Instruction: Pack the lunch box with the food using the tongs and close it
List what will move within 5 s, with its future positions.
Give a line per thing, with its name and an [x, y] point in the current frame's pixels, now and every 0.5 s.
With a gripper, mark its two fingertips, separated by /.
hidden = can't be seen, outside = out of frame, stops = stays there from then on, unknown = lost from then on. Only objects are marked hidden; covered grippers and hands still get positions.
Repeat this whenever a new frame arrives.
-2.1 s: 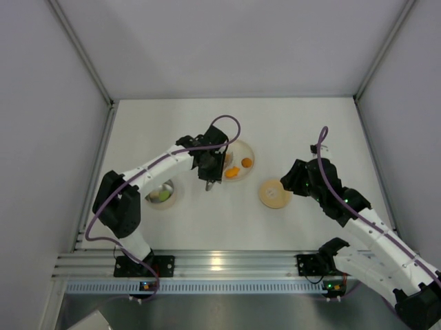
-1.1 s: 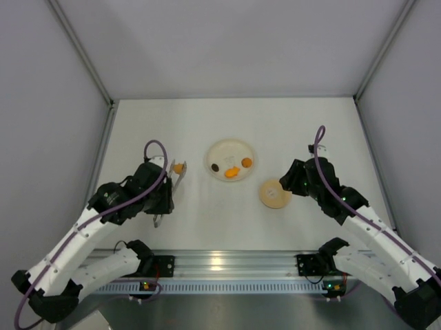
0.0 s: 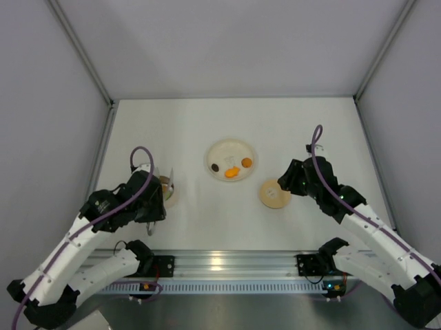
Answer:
metal tongs: [158, 197] [197, 178] [209, 179] [209, 182] [209, 182] [213, 179] [209, 177] stops
robot's left gripper: [153, 214]/[165, 213] [191, 191]/[202, 192] [205, 190]/[216, 191] [202, 192]/[213, 194] [201, 194]/[212, 195] [206, 188]/[217, 189] [202, 186]/[213, 187] [203, 188]/[213, 189] [204, 189]/[214, 190] stops

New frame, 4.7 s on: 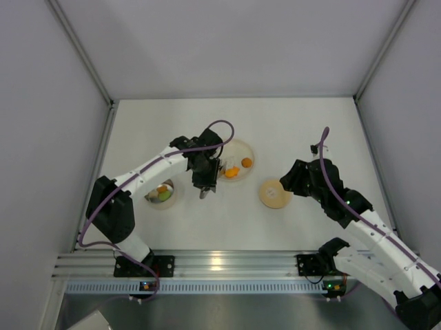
metal tongs: [212, 178] [212, 173] [196, 171] [164, 193] [155, 201] [162, 194] [190, 178] [222, 177] [222, 181] [220, 185] [223, 181]
small dark food piece: [220, 167] [220, 162] [205, 154] [172, 172] [160, 180] [160, 182] hidden hidden hidden hidden hidden
robot's left gripper: [207, 190]/[214, 191] [206, 184]/[212, 185] [194, 179]/[200, 179] [158, 210]/[165, 210] [150, 219]/[159, 218] [150, 217]/[161, 216] [187, 188]/[198, 188] [213, 187]/[224, 189] [212, 192]/[223, 194] [211, 197]/[220, 199] [215, 192]/[223, 194]

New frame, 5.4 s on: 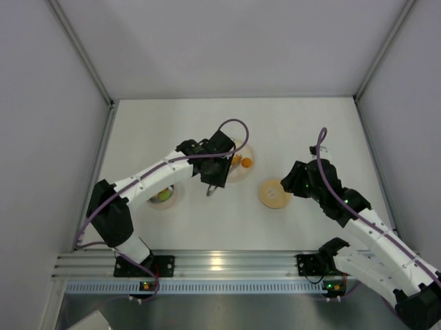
metal tongs: [224, 174] [200, 184] [176, 193] [156, 201] [156, 200] [191, 178] [226, 170] [235, 172] stops
orange fish-shaped food piece: [235, 160] [209, 167] [184, 174] [163, 181] [167, 189] stops
robot's left gripper: [215, 184]/[223, 186] [191, 188]/[199, 190] [155, 215]/[164, 214] [152, 219]/[163, 217] [150, 217]/[162, 216] [180, 192]/[194, 193] [219, 182]/[231, 184] [226, 182]/[238, 184] [228, 185]/[239, 187] [225, 184]/[236, 186] [222, 185]/[234, 187]

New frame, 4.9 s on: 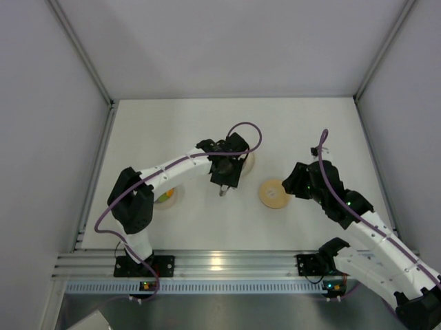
metal tongs: [233, 175] [233, 175] [234, 175] [234, 175] [234, 175] [230, 167] [216, 170] [186, 182] [166, 197] [158, 200] [157, 200]
round orange food piece: hidden hidden hidden [243, 162] [243, 162] [239, 151] [227, 151] [195, 162] [172, 174] [164, 177] [167, 186]
robot's left gripper: [222, 185]/[234, 187] [224, 185]/[234, 188] [225, 185]/[234, 187] [225, 186]/[234, 188] [226, 186]/[234, 188] [223, 179]/[231, 181] [207, 182]/[216, 183] [176, 199]/[186, 200] [159, 214]/[168, 214] [154, 217]/[165, 216] [154, 217]/[164, 215]

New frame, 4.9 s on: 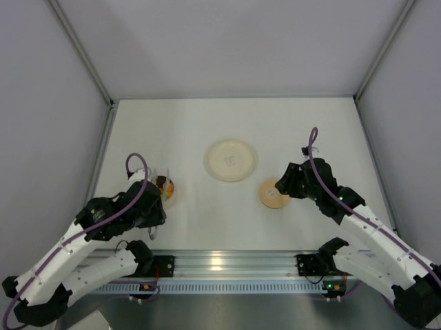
metal tongs: [157, 200] [159, 198] [181, 171] [185, 149] [188, 136] [191, 138] [193, 142] stops
robot's left gripper: [154, 217]/[165, 215] [154, 217]/[165, 215] [176, 186]/[188, 186] [185, 168]/[197, 168] [191, 152]/[202, 149] [187, 155]/[201, 150] [188, 158]/[204, 151] [179, 138]/[199, 130] [160, 160]/[182, 149] [144, 167]/[165, 152] [130, 184]/[144, 164]
robot's right gripper: [276, 184]/[285, 186] [276, 184]/[285, 186] [277, 180]/[285, 181] [279, 168]/[288, 170] [280, 163]/[290, 165] [284, 168]/[294, 170] [287, 177]/[298, 179] [283, 191]/[291, 194] [282, 191]/[290, 194] stops

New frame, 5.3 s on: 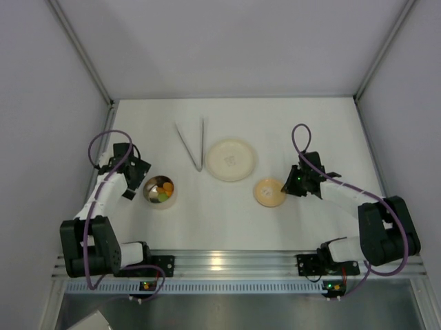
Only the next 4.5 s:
round steel lunch box: [160, 192] [163, 191] [176, 192] [190, 195] [202, 198] stops
round tan lid: [269, 192] [268, 188] [265, 186] [246, 185] [217, 186] [207, 190] [203, 193] [200, 195] stops
orange-brown food chunk: [161, 190] [163, 190] [176, 191] [190, 193] [201, 197] hidden hidden hidden hidden hidden
small dark food piece: [160, 183] [163, 183] [177, 184] hidden hidden hidden hidden hidden hidden hidden
orange fish-shaped food piece: [168, 191] [171, 192] [184, 193] hidden hidden hidden hidden hidden hidden hidden
round orange food piece: [167, 186] [171, 186] [184, 188] hidden hidden hidden hidden hidden hidden hidden
robot's left gripper: [134, 193]/[145, 172] [146, 197]/[155, 177] [161, 195]/[172, 175] [179, 197]/[191, 179] [186, 188]/[200, 170] [160, 167]/[174, 148] [157, 170]/[173, 152] [159, 175]/[176, 158] [162, 180]/[180, 164] [167, 190]/[184, 177]
robot's right gripper: [283, 190]/[285, 191] [283, 190]/[283, 190] [283, 186]/[283, 186] [262, 179]/[262, 179] [233, 182]/[233, 182] [220, 186]/[220, 186] [215, 190]/[215, 190] [216, 191]/[216, 191] [217, 192]/[217, 192] [216, 196]/[221, 195]

